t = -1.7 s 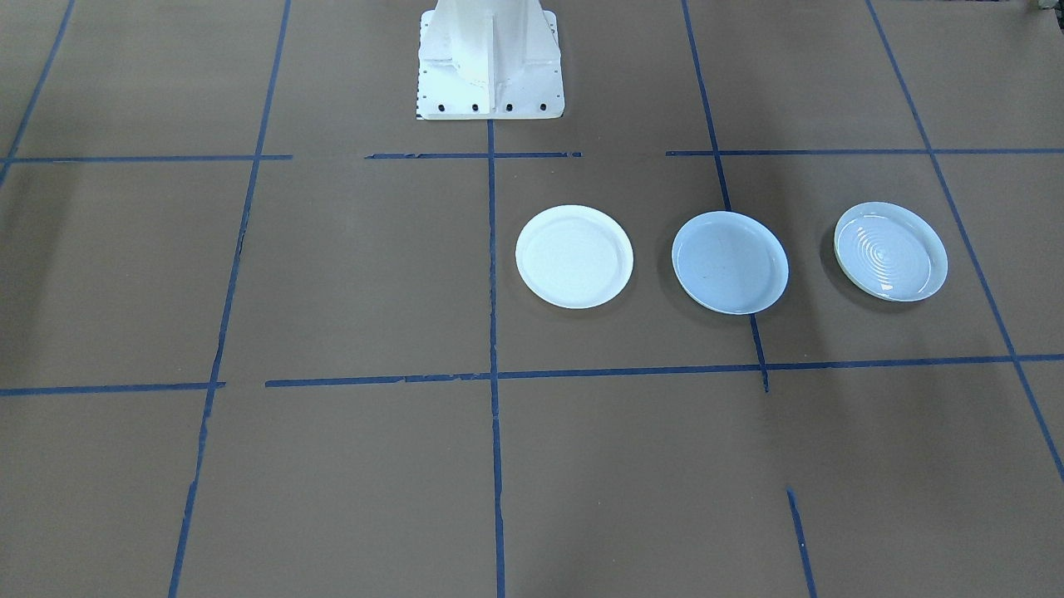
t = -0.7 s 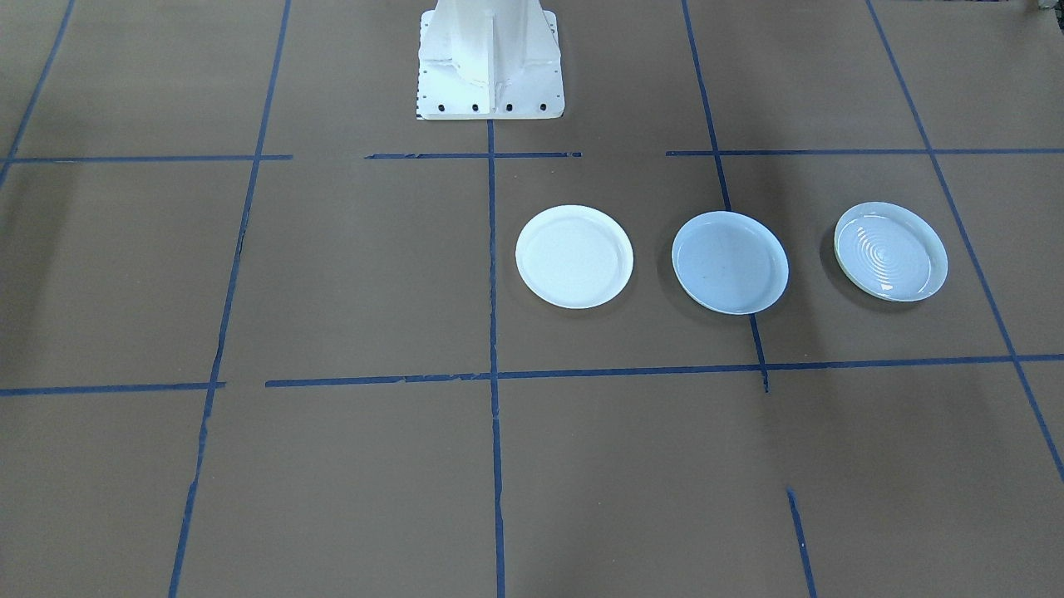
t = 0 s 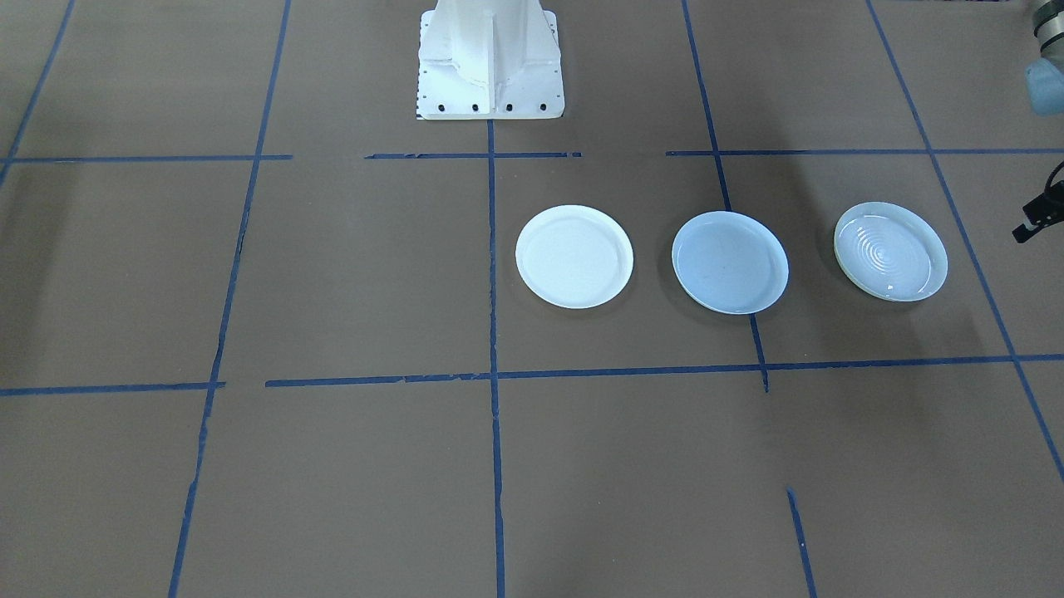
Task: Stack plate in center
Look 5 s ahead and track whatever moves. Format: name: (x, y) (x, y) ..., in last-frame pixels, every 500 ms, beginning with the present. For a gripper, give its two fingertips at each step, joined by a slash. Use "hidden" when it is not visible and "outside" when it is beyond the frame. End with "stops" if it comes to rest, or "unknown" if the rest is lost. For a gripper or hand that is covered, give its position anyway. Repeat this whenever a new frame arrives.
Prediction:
light blue plate: (889, 251) (889, 251) (889, 251) (889, 251) (889, 251) (887, 250) (885, 249) (889, 245) (898, 238) (907, 230) (856, 238)
black robot gripper: (1018, 238)/(1062, 239) (957, 247)/(1005, 248) (940, 250)/(984, 252) (930, 253)/(967, 255) (927, 254)/(956, 256) (929, 253)/(948, 254) (932, 251)/(941, 253) (938, 246)/(943, 247) (947, 236)/(952, 238) (956, 227)/(961, 229) (907, 230)/(912, 232)

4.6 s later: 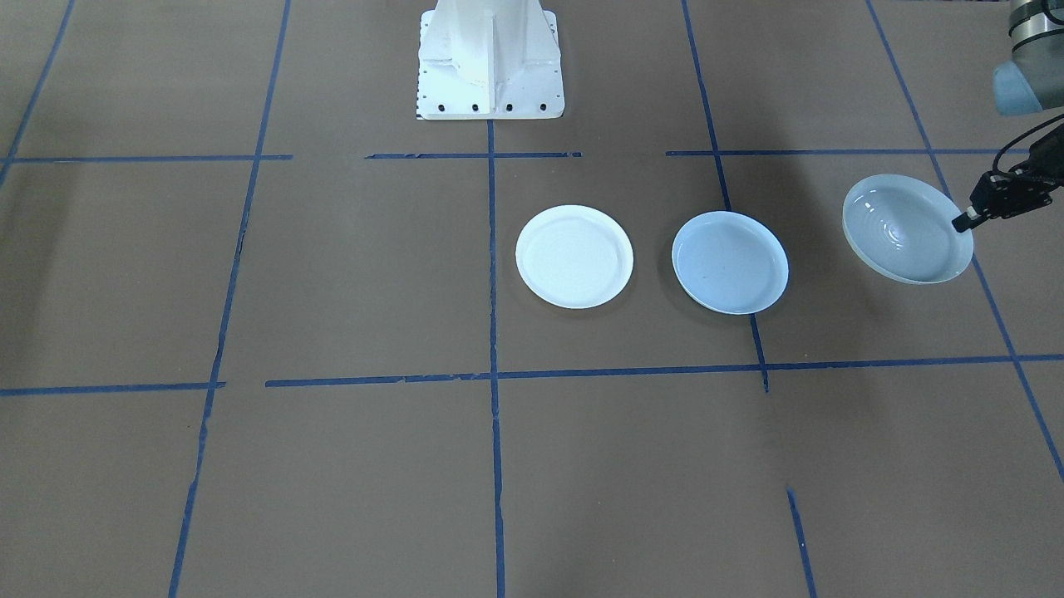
light blue plate: (908, 229) (848, 239) (788, 249) (731, 259) stops
black robot gripper: (958, 226)/(963, 228) (899, 230)/(904, 232) (840, 235)/(845, 237) (784, 238)/(790, 240) (765, 218)/(803, 221) (690, 221)/(729, 224) (618, 226)/(658, 229) (599, 241)/(638, 244) (603, 252)/(637, 254) (610, 250)/(632, 252) (617, 247)/(627, 249)

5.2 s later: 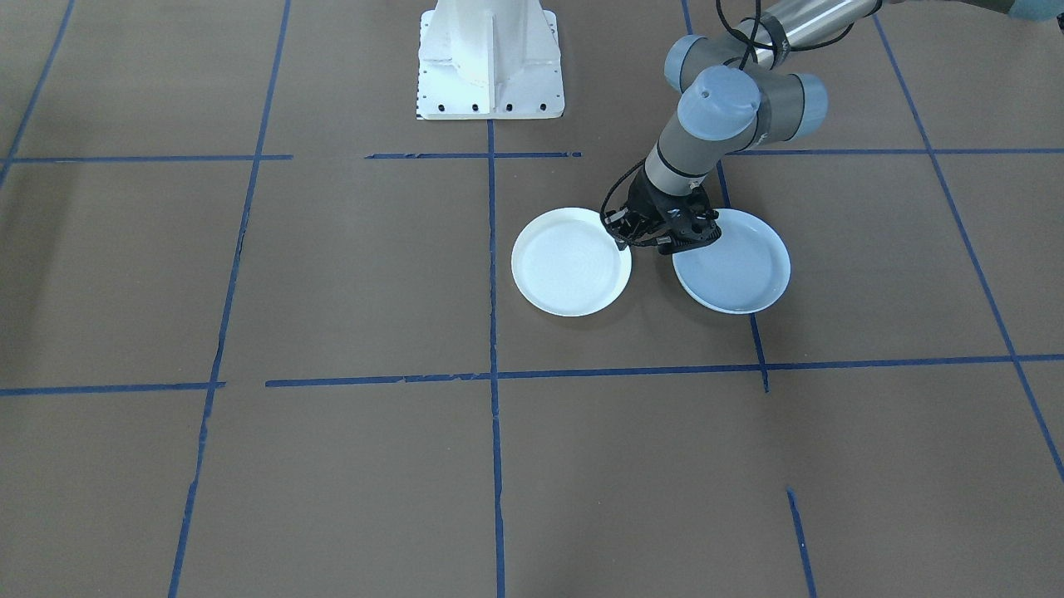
white plate: (570, 261) (602, 250) (634, 239) (666, 230) (695, 240) (725, 250) (742, 256) (737, 257) stops
black robot gripper: (620, 246)/(625, 248) (654, 236)/(659, 237) (689, 226)/(694, 227) (723, 216)/(728, 218) (751, 226)/(756, 227) (779, 235)/(784, 237) (806, 242)/(819, 245) (833, 243)/(869, 254) (859, 245)/(918, 262) (936, 228)/(981, 247) (1036, 203)/(1050, 221)

